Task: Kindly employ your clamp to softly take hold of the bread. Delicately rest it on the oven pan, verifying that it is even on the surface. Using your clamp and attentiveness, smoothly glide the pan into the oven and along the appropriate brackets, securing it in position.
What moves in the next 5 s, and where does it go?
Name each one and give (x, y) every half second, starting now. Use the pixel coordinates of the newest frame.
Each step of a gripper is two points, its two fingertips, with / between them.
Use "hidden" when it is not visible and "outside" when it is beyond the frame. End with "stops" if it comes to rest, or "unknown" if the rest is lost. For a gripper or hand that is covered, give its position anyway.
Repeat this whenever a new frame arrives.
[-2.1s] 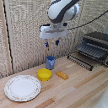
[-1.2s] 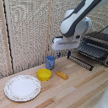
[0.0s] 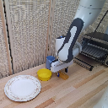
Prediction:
golden bread roll: (62, 75) (62, 75) (62, 73) (61, 71) (62, 63) (65, 52) (66, 45) (65, 42) (69, 40) (73, 39) (78, 39)
gripper: (68, 71)/(60, 75) (66, 73)/(59, 76) (64, 74)/(59, 77) (63, 74)/(59, 76) (65, 62)/(60, 64) (68, 51)/(62, 53) (70, 43)/(63, 44) (69, 41)/(63, 41) (71, 40)/(65, 40) (78, 38)/(72, 38) (82, 39)/(77, 39)

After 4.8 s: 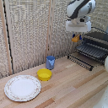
golden bread roll: (76, 38) (80, 40) (84, 41) (88, 44) (89, 46) (89, 47) (89, 48) stops
gripper: (81, 39)/(75, 38) (84, 40)/(79, 39) (89, 42)/(84, 41) (93, 44)/(89, 44) (95, 46)/(90, 46) (95, 47)/(88, 46) (92, 37)/(85, 37) (88, 32)/(80, 32) (88, 29)/(79, 31) (88, 18)/(78, 21) (88, 15)/(78, 18)

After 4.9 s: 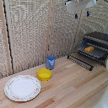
gripper: (88, 15)/(78, 18) (90, 13)/(79, 17) (93, 13)/(83, 19) (93, 16)/(84, 25) (89, 22)/(82, 30) (82, 29)/(77, 37) (77, 36)/(72, 43) (73, 41)/(71, 49) (78, 44)/(75, 52) (85, 46)/(80, 53) (89, 47)/(85, 54)

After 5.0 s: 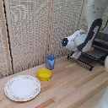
gray ridged oven pan: (92, 50) (92, 50) (93, 50) (94, 49) (94, 49) (95, 49) (95, 49) (96, 49) (97, 48) (99, 47) (100, 47)
gripper: (89, 47)/(85, 54) (90, 51)/(87, 56) (89, 52)/(88, 54) (91, 50)/(90, 52) (91, 50)/(90, 52) (91, 50)/(90, 52) (93, 52)/(91, 54) (93, 51)/(92, 53) (95, 49)/(94, 51) (97, 49)/(96, 51) (98, 49)/(97, 51)

